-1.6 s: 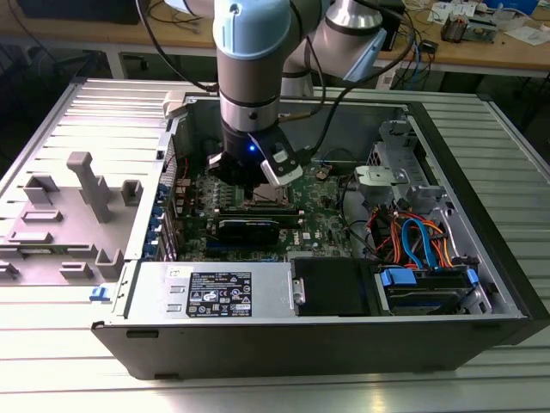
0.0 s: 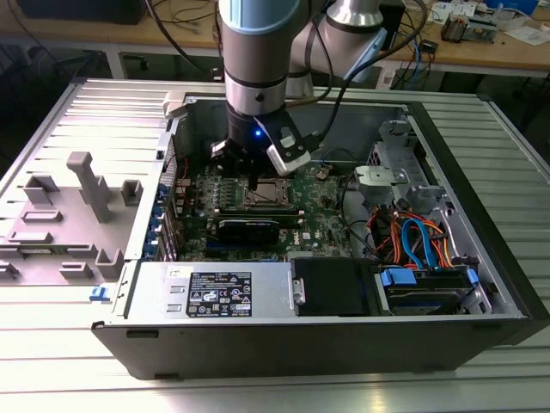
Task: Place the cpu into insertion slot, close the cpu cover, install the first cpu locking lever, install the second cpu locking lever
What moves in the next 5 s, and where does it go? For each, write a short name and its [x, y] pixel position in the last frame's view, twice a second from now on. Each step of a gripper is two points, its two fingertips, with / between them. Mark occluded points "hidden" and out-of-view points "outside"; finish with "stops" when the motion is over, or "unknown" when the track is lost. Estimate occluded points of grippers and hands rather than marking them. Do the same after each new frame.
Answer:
gripper: [253, 185]/[253, 185] [255, 183]/[255, 183] [255, 183]/[255, 183] [255, 186]/[255, 186] [255, 187]/[255, 187] [255, 187]/[255, 187] [255, 189]/[255, 189] [256, 190]/[255, 190] [254, 192]/[254, 192] [253, 194]/[253, 194] [251, 197]/[251, 197]

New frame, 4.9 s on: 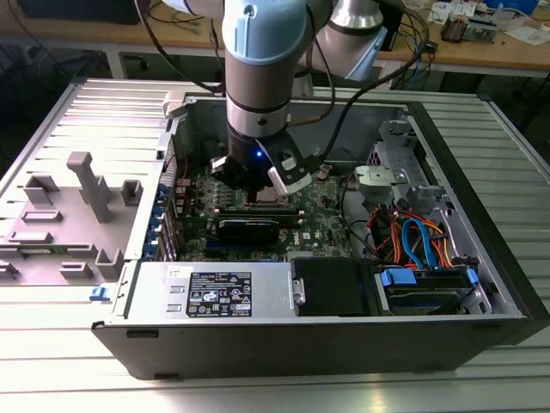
gripper: [252, 197]/[252, 197] [250, 197]/[250, 197] [249, 199]/[249, 199] [247, 200]/[246, 200] [245, 201]/[245, 201] stops

